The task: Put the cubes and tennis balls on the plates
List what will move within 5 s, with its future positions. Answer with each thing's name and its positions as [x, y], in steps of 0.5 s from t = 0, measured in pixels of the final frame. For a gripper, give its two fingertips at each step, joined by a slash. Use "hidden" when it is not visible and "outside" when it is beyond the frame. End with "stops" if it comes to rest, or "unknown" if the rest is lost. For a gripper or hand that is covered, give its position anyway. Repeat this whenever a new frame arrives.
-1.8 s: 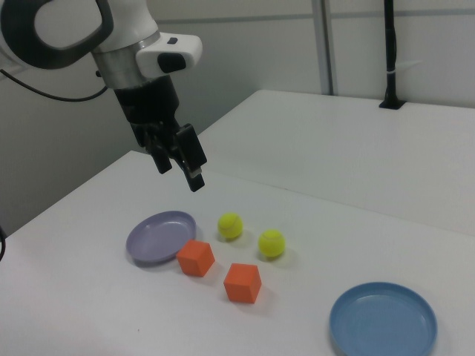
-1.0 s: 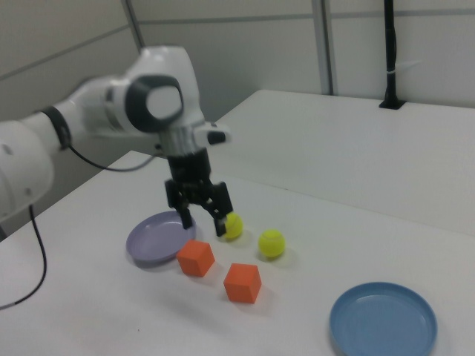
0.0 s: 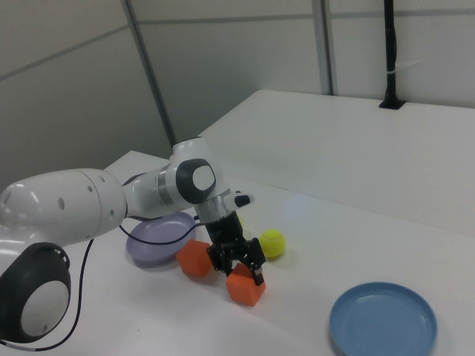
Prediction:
orange cube: [246, 285] [290, 292] [334, 300] [369, 306] stops
orange cube: [195, 258] [195, 258] [195, 258] [195, 258] [195, 258] [195, 258] [196, 258] [219, 264] [272, 278] [324, 291] [341, 312]
gripper: [261, 284]/[237, 286] [315, 262]/[295, 258] [384, 310]/[360, 301] [377, 272]/[345, 259] [268, 227]/[241, 223] [204, 237]/[178, 238] [196, 248]/[170, 252] [215, 257]/[191, 262] [251, 237]/[234, 238] [337, 293]/[316, 287] [358, 332]/[336, 323]

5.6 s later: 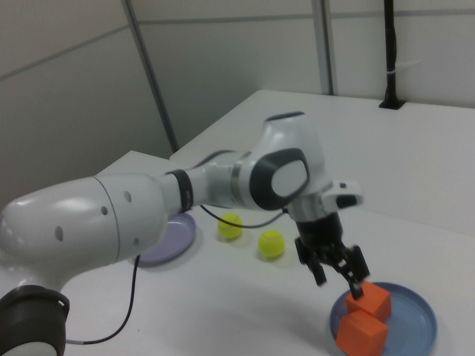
yellow tennis ball: [272, 243] [272, 243] [272, 243] [272, 243] [245, 240] [212, 237] [186, 233] [186, 231] stops
yellow tennis ball: [230, 225] [230, 225] [230, 225] [230, 225] [230, 225] [230, 225] [230, 225] [230, 225] [227, 221] [211, 202] [194, 182]
gripper: [361, 301]/[327, 289] [282, 225]/[252, 224] [280, 231]/[252, 236] [284, 243]/[263, 247] [250, 205]/[232, 209] [186, 229]/[168, 233] [195, 220]/[172, 224] [237, 214]/[213, 216] [241, 220]/[217, 223] [247, 225]/[230, 228] [208, 185]/[190, 186]

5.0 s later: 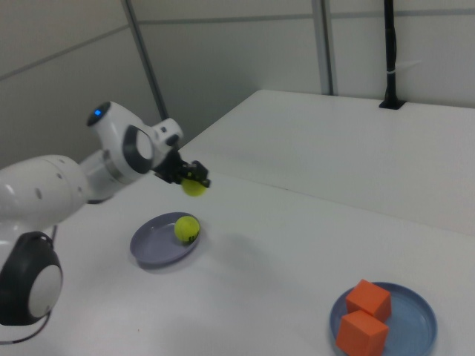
yellow tennis ball: [194, 182] [154, 221] [160, 231] [166, 242] [169, 248] stops
gripper: [208, 185]/[190, 186] [168, 222]/[151, 224] [185, 239]/[167, 240] [182, 212]/[160, 214] [221, 175]/[195, 171] [265, 186]/[225, 180] [282, 201]/[241, 195] [294, 212]/[256, 198] [312, 231]/[275, 209] [321, 244]/[286, 217] [318, 250]/[283, 222]

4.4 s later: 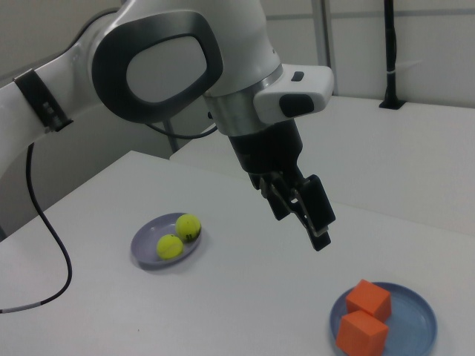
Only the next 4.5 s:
gripper: [322, 244]/[286, 217] [318, 248]/[282, 220] [311, 245]/[276, 218] [308, 241]/[273, 214] [307, 242]/[273, 214] [306, 241]/[273, 213] [298, 239]/[266, 211] [287, 235]/[256, 206] [287, 235]/[256, 206] [285, 232]/[253, 204]

